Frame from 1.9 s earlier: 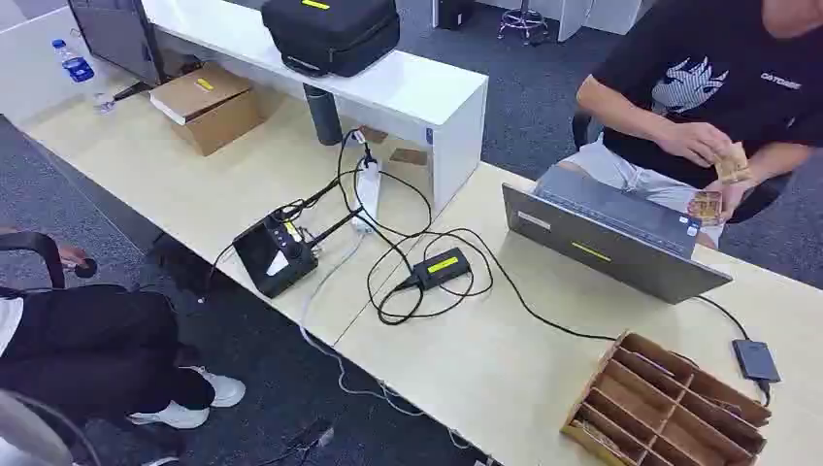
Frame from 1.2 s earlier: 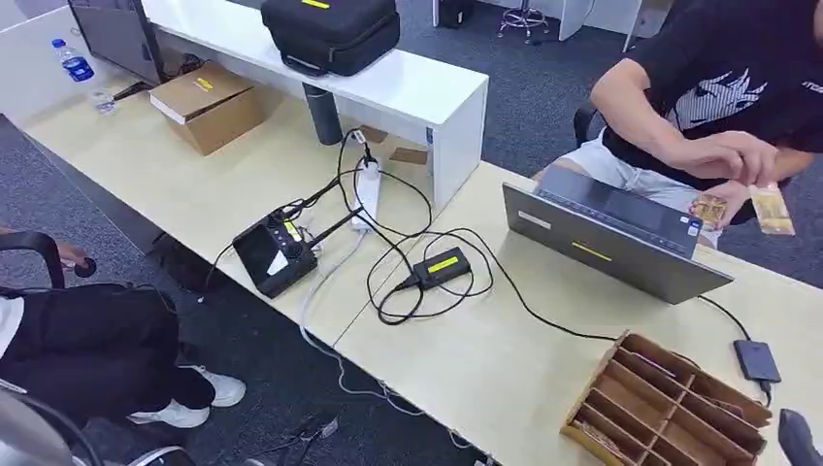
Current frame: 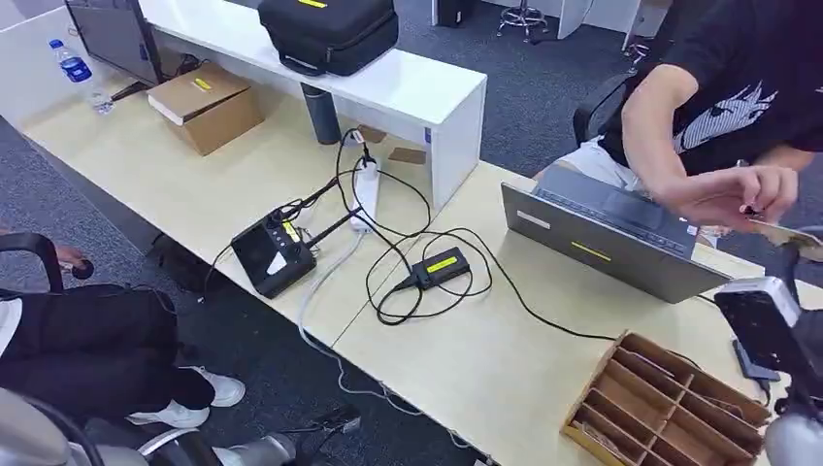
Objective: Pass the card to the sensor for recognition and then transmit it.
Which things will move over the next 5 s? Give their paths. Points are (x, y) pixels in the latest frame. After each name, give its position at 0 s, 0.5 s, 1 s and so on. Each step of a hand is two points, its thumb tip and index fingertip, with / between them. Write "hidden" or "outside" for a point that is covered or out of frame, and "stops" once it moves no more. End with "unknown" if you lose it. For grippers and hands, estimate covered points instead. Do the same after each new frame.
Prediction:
gold patterned card: (784, 234) (761, 313) (727, 391) hidden hidden hidden hidden hidden hidden hidden (751, 212)
stack of gold cards: hidden (685, 188) (680, 167) (681, 169) (682, 170) (682, 170) (681, 171) (680, 172) (679, 174) (679, 184) (677, 191)
right robot hand: (788, 246)/(804, 230) (745, 314)/(759, 296) (714, 393)/(724, 375) outside outside outside outside outside outside outside (756, 241)/(761, 206)
human hand on the left: (752, 225)/(770, 216) (698, 176)/(689, 201) (684, 157)/(678, 182) (687, 160)/(678, 182) (689, 161)/(680, 182) (689, 160)/(680, 181) (685, 161)/(678, 182) (684, 161)/(677, 182) (689, 166)/(683, 188) (721, 193)/(720, 215) (741, 211)/(742, 233)
human hand on the right: (720, 228)/(702, 233) (691, 189)/(679, 205) (682, 176)/(670, 192) (682, 179)/(669, 193) (683, 180)/(669, 193) (684, 181)/(669, 194) (682, 182)/(668, 194) (681, 182)/(668, 194) (681, 183)/(667, 193) (685, 188)/(665, 195) (685, 191)/(662, 195)

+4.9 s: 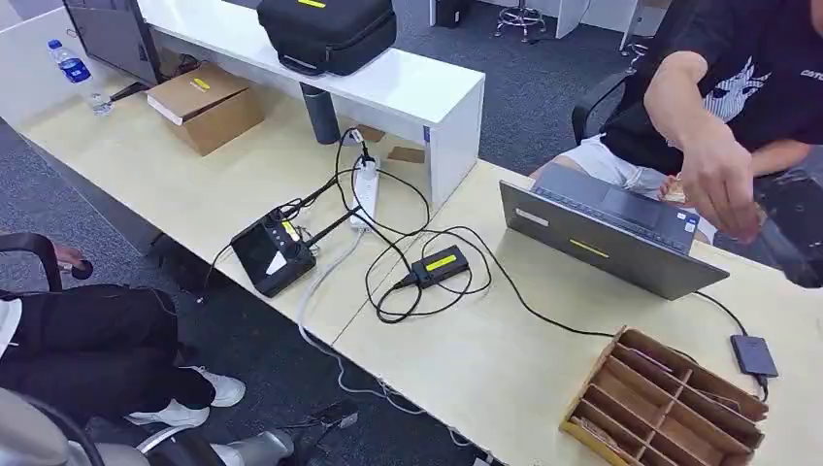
gold patterned card: (759, 215) (720, 199) (681, 184) (650, 170) (655, 163) stops
stack of gold cards: (679, 192) (668, 187) (658, 182) (650, 176) (654, 168) stops
right robot hand: (764, 227)/(763, 193) (726, 298)/(757, 257) (689, 370)/(751, 320) (661, 432)/(741, 376) (674, 452)/(714, 401) (688, 464)/(705, 420) (700, 464)/(716, 429) (704, 464)/(717, 438) (706, 464)/(717, 445) outside outside
human hand on the left: (747, 215)/(750, 237) (715, 195)/(710, 216) (682, 175)/(670, 195) (656, 157)/(639, 179) (659, 151)/(643, 176) stops
human hand on the right: (688, 193)/(664, 196) (672, 185)/(655, 193) (657, 177)/(646, 191) (645, 170)/(640, 188) (649, 169)/(644, 184) stops

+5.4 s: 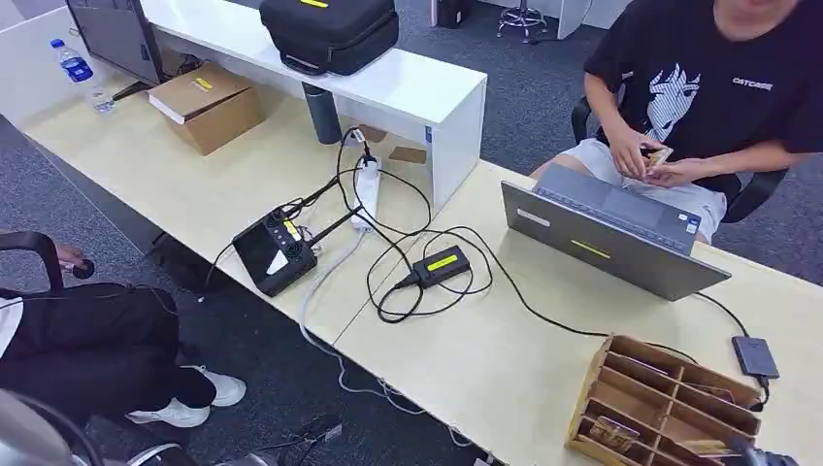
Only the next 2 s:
gold patterned card: (660, 158) (669, 176) (674, 187) (676, 189) (676, 193)
gold patterned card: (714, 449) (761, 334) (779, 242) (735, 193) (692, 173)
stack of gold cards: (657, 163) (668, 179) (674, 188) (676, 191) (676, 194)
right robot hand: (723, 461)/(734, 442) (769, 347)/(786, 330) (785, 256)/(803, 239) (748, 227)/(772, 203) (720, 234)/(756, 200)
human hand on the left: (662, 148)/(646, 174) (692, 163)/(696, 167) (714, 196)/(733, 184) (703, 209)/(722, 195) (676, 174)/(691, 166)
human hand on the right: (652, 169)/(647, 182) (673, 185)/(654, 189) (687, 193)/(659, 193) (691, 194)/(662, 193) (694, 197)/(665, 196)

